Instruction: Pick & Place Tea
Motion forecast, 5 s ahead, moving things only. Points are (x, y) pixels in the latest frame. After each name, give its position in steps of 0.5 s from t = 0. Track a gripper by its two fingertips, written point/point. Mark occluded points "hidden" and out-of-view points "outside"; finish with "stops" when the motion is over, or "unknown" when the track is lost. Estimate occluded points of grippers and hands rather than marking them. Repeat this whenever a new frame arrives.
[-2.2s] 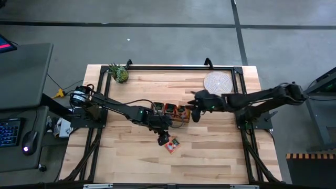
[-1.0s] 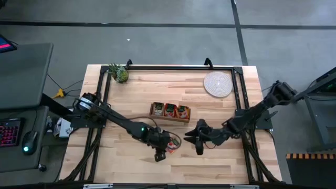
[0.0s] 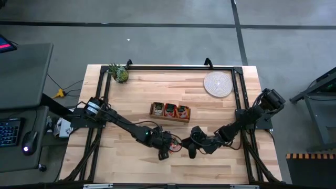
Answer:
orange tea packet: (174, 145) (174, 145) (174, 145) (174, 145) (174, 145) (174, 145) (174, 145) (174, 146) (180, 141) (185, 123) (192, 106)
robot's left gripper: (167, 141)/(168, 148) (166, 141)/(168, 147) (166, 141)/(168, 147) (166, 141)/(168, 148) (166, 142)/(168, 148) (166, 142)/(168, 149) (166, 142)/(168, 149) (162, 138)/(163, 145) (156, 128)/(158, 136) (149, 118)/(150, 126) (143, 115)/(144, 121)
robot's right gripper: (179, 144)/(181, 142) (181, 147)/(183, 145) (178, 149)/(181, 149) (177, 144)/(180, 143) (177, 141)/(180, 141) (175, 141)/(178, 140) (176, 143)/(176, 143) (176, 144)/(176, 144) (183, 141)/(183, 141) (191, 122)/(191, 122) (197, 105)/(197, 105)

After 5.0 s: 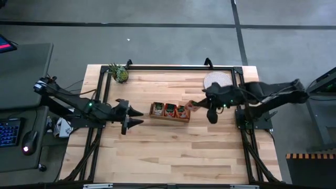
orange tea packet: (192, 106) (187, 100) (183, 110) (184, 111) (184, 112) (185, 113) (184, 114) stops
robot's left gripper: (143, 115)/(144, 121) (140, 112)/(139, 117) (140, 112)/(138, 117) (140, 112)/(138, 117) (140, 112)/(138, 117) (140, 111)/(138, 116) (140, 111)/(138, 116) (140, 111)/(138, 116) (140, 111)/(138, 116) (139, 110)/(137, 116) (129, 104)/(126, 110)
robot's right gripper: (197, 105)/(197, 105) (192, 98)/(192, 98) (186, 108)/(186, 108) (184, 109)/(184, 109) (186, 112)/(186, 112) (187, 110)/(187, 110) (187, 112)/(187, 112) (186, 115)/(186, 115) (183, 117)/(184, 113) (175, 108)/(176, 103) (199, 87)/(199, 81)

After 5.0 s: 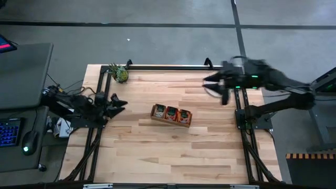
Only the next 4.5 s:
robot's left gripper: (129, 104)/(126, 110) (123, 99)/(122, 105) (125, 101)/(124, 107) (126, 101)/(125, 106) (125, 99)/(125, 104) (131, 106)/(131, 108) (131, 105)/(131, 105) stops
robot's right gripper: (199, 87)/(199, 81) (229, 86)/(229, 84) (229, 88)/(229, 88) (223, 92)/(223, 92) (222, 91)/(222, 91) (221, 91)/(221, 91) (217, 94)/(217, 94) (213, 99)/(213, 99) (210, 106)/(210, 106) (210, 106)/(210, 106)

